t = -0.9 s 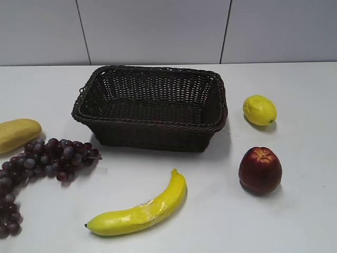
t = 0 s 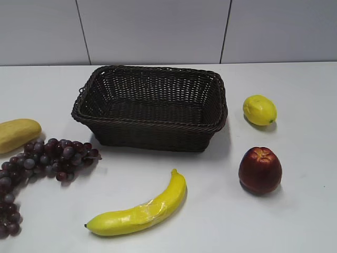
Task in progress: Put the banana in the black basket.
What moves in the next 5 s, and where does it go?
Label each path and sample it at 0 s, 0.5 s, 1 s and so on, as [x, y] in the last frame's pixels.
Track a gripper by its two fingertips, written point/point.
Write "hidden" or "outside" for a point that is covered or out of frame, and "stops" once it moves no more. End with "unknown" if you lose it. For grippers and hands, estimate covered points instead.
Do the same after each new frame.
yellow banana: [143, 212] [143, 212] [143, 212] [143, 212] [143, 212] [143, 212] [142, 217] [131, 173] [125, 134] [136, 110] [147, 86]
robot's left gripper: outside outside [49, 169]/[65, 203] [123, 198]/[138, 235] [131, 205]/[143, 241] [136, 208]/[147, 243] [137, 219]/[145, 243] [126, 209]/[135, 234] [118, 119]/[127, 140] [122, 66]/[122, 87] [147, 77]/[145, 96]

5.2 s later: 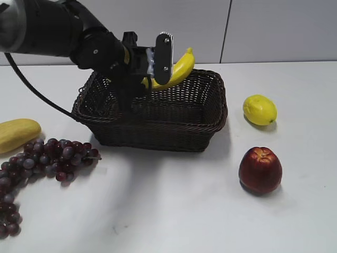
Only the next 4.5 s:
yellow banana: [150, 78] [150, 116] stops
robot's left gripper: [148, 77]/[147, 96] [143, 71]/[142, 98] [80, 42]/[96, 64] [2, 64]/[30, 70] outside outside outside outside stops

